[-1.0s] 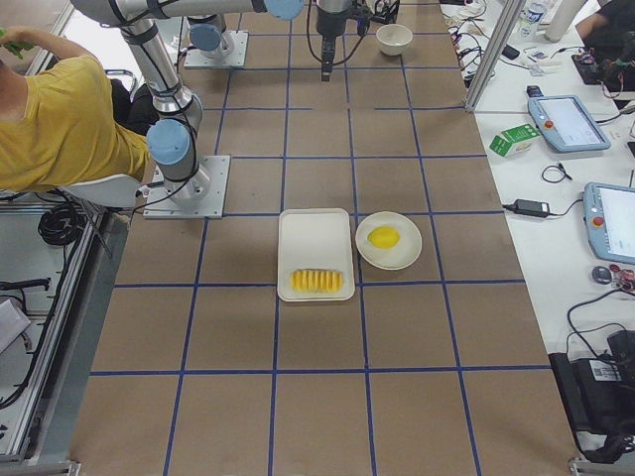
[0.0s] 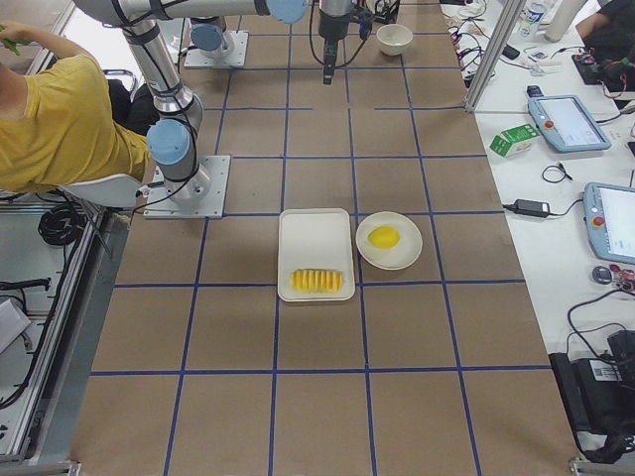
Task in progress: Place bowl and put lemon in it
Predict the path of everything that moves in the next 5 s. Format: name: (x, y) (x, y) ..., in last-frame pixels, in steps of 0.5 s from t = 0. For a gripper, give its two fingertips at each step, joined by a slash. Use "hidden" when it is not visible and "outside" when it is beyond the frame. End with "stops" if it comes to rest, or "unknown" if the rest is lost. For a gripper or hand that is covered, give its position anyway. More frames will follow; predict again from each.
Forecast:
white bowl: (394, 40) (394, 40) (394, 40) (394, 40) (394, 40) (392, 38) (386, 45) (379, 54) (358, 85) (354, 89) (350, 94)
yellow lemon: (384, 237) (384, 237) (384, 237) (384, 237) (384, 237) (384, 237) (383, 236) (381, 234) (371, 194) (365, 155) (359, 115)
left gripper (near arm): (327, 84)/(327, 76) (343, 108)/(344, 99) (367, 160)/(368, 149) (380, 196)/(379, 184) (390, 227)/(387, 215) (393, 240)/(387, 228) (391, 241)/(386, 230) (389, 239)/(384, 229) (377, 201)/(375, 190) (370, 161)/(369, 151) (362, 121)/(362, 112)
right gripper (far arm): outside outside (393, 20)/(393, 15) (392, 27)/(392, 22) (391, 36)/(391, 31) (391, 32)/(391, 28) (384, 39)/(385, 36) (376, 48)/(377, 45) (356, 77)/(356, 74) outside outside

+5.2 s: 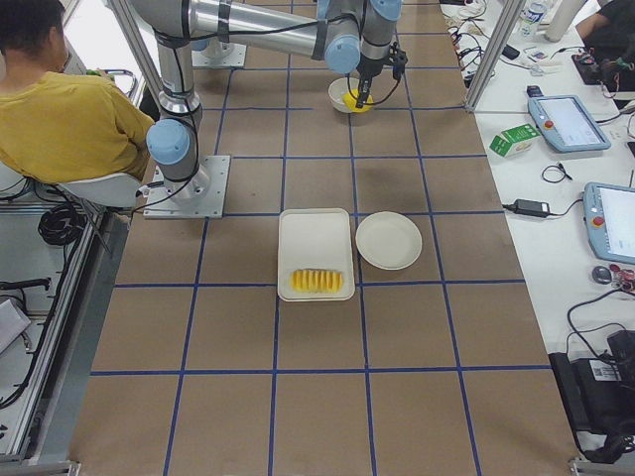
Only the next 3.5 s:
yellow lemon: (357, 101) (356, 93) (355, 86) (350, 92) stops
left gripper (near arm): (359, 107)/(360, 98) (359, 98)/(359, 90) (359, 90)/(357, 83) (353, 96)/(352, 89) (349, 99)/(348, 92) (345, 98)/(345, 90) (341, 97)/(342, 89) (339, 96)/(340, 88)

